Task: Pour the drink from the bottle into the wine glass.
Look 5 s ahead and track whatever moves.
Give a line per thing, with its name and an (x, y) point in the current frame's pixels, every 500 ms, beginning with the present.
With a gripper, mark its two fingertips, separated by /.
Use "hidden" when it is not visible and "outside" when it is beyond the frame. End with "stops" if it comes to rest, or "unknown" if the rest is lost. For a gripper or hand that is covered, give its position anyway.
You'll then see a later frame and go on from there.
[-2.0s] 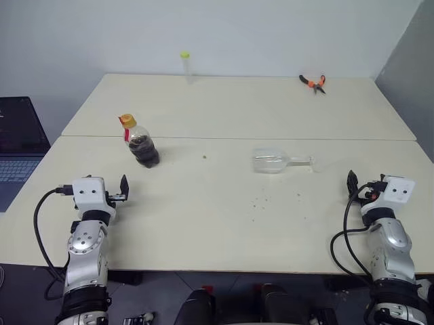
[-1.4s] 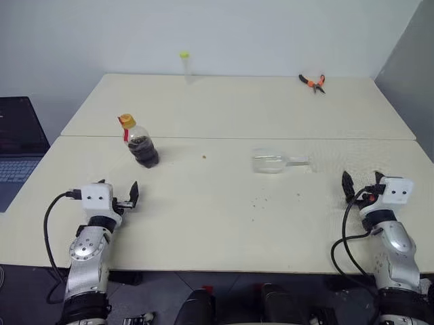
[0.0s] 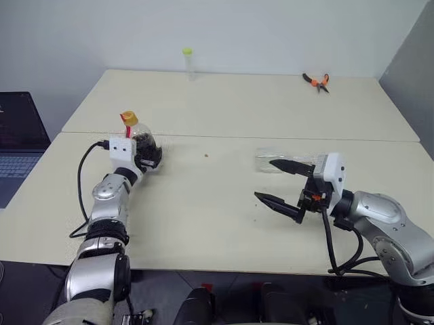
plastic bottle of dark drink: (142, 142) (149, 140) (207, 164) (238, 181) (252, 194) stops
yellow bottle cap: (130, 118) (139, 120) (206, 143) (239, 161) (254, 173) (254, 175) (254, 178) (254, 180) (253, 176) (254, 175) (256, 176)
left gripper: (134, 142)/(161, 146) (142, 139)/(165, 144) (202, 160)/(221, 170) (236, 177)/(250, 191) (256, 192)/(263, 208) (257, 192)/(264, 207) (257, 193)/(263, 208) (258, 194)/(263, 209) (255, 190)/(261, 205) stops
right gripper: (254, 193)/(269, 162) (253, 188)/(269, 158) (252, 176)/(272, 146) (246, 179)/(266, 149) (239, 190)/(256, 158) (244, 185)/(257, 156) (249, 184)/(258, 153) (254, 182)/(260, 150) (237, 180)/(256, 157) (241, 180)/(257, 160) (248, 181)/(254, 167)

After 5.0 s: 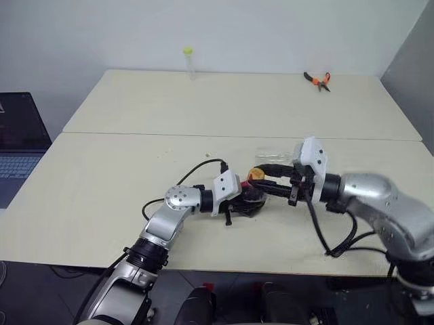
yellow bottle cap: (256, 176) (256, 178) (254, 179) (253, 179) (252, 178) (251, 178) (251, 178) (251, 178) (252, 177) (250, 167) (285, 167)
right gripper: (248, 181)/(254, 167) (252, 187)/(249, 171) (252, 179)/(262, 148) (251, 184)/(264, 155) (258, 185)/(273, 159) (261, 192)/(275, 165) (259, 192)/(272, 166) (246, 192)/(263, 167) (241, 181)/(251, 167) (241, 169)/(248, 160) (277, 168)/(285, 160)

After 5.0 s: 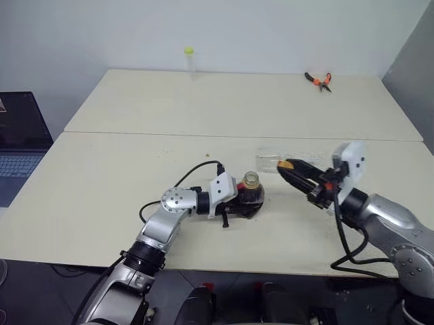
plastic bottle of dark drink: (251, 196) (253, 197) (253, 196) (207, 172) (161, 148) (139, 136) (139, 136) (139, 136) (137, 138) stops
yellow bottle cap: (285, 167) (332, 202) (332, 202) hidden hidden hidden hidden hidden hidden hidden hidden
clear wine glass: (285, 160) (285, 160) (285, 160) (285, 160) (285, 159) (285, 159) (285, 159) (284, 159) (283, 159) (282, 157) (261, 148)
left gripper: (256, 190)/(262, 205) (259, 192)/(265, 208) (260, 190)/(266, 206) (207, 168)/(219, 178) (154, 145)/(173, 151) (129, 144)/(156, 148) (142, 159)/(170, 167) (187, 144)/(209, 164) (204, 151)/(220, 175) (206, 151)/(222, 175) (194, 159)/(210, 182)
right gripper: (277, 168)/(285, 160) (323, 200)/(334, 196) (311, 208)/(336, 198) (272, 200)/(293, 181) (233, 192)/(250, 165) (227, 187)/(244, 158) (257, 183)/(273, 156) (296, 167)/(301, 142) (292, 163)/(297, 143) (292, 157)/(294, 145) (268, 156)/(272, 150)

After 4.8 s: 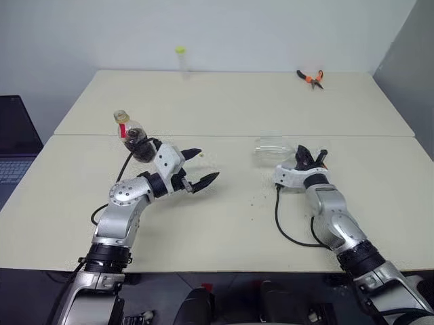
plastic bottle of dark drink: (135, 138) (133, 139) (131, 139) (131, 139) (131, 139) (132, 139) (135, 138) (136, 138) (136, 138) (139, 138) (144, 132)
clear wine glass: (284, 152) (227, 144) (206, 160) (208, 160) (210, 160) (212, 160) stops
left gripper: (202, 150)/(220, 172) (182, 173)/(197, 196) (182, 175)/(196, 198) (176, 170)/(190, 194) (170, 165)/(185, 190) (164, 159)/(181, 185) (137, 160)/(163, 173) (119, 156)/(149, 162) (120, 144)/(149, 147) (128, 134)/(153, 138) (134, 125)/(156, 130)
right gripper: (296, 154)/(299, 145) (224, 159)/(232, 156) (205, 174)/(214, 170) (203, 178)/(215, 170) (201, 181)/(216, 171) (207, 187)/(220, 171) (234, 190)/(250, 166) (242, 191)/(259, 162) (240, 187)/(257, 158) (239, 190)/(256, 156) (238, 191)/(255, 153)

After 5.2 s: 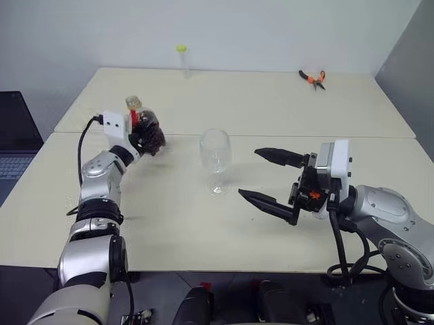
plastic bottle of dark drink: (146, 129) (166, 110) (180, 109) (180, 108) (179, 110) (181, 106) (185, 102) stops
left gripper: (136, 121)/(157, 125) (157, 103)/(177, 112) (170, 100)/(187, 113) (173, 98)/(183, 111) (177, 99)/(182, 109) (182, 94)/(189, 100) (188, 89)/(195, 92) (184, 87)/(191, 90) stops
right gripper: (238, 190)/(254, 151) (243, 187)/(262, 154) (241, 176)/(263, 149) (231, 173)/(253, 146) (219, 174)/(241, 143) (218, 175)/(239, 144) (217, 175)/(238, 145) stops

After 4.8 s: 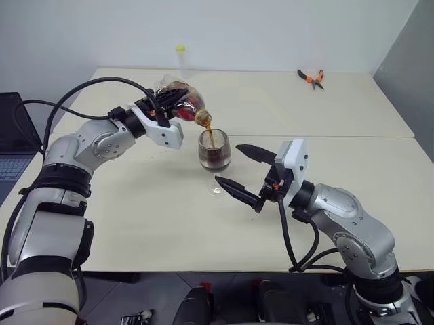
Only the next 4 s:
plastic bottle of dark drink: (183, 100) (183, 100) (167, 105) (151, 110) (139, 133) (143, 137) stops
left gripper: (182, 87)/(189, 90) (182, 87)/(189, 90) (162, 99)/(176, 104) (142, 110)/(162, 117) (128, 127)/(150, 131) (130, 131)/(153, 134) (132, 134)/(161, 137) (112, 144)/(149, 142) (119, 154)/(151, 159)
right gripper: (214, 176)/(235, 146) (214, 177)/(235, 146) (212, 176)/(233, 144) (210, 175)/(231, 142) (210, 175)/(229, 141) (209, 174)/(228, 140) (211, 174)/(230, 142) (256, 152)/(281, 132) (279, 159)/(305, 153)

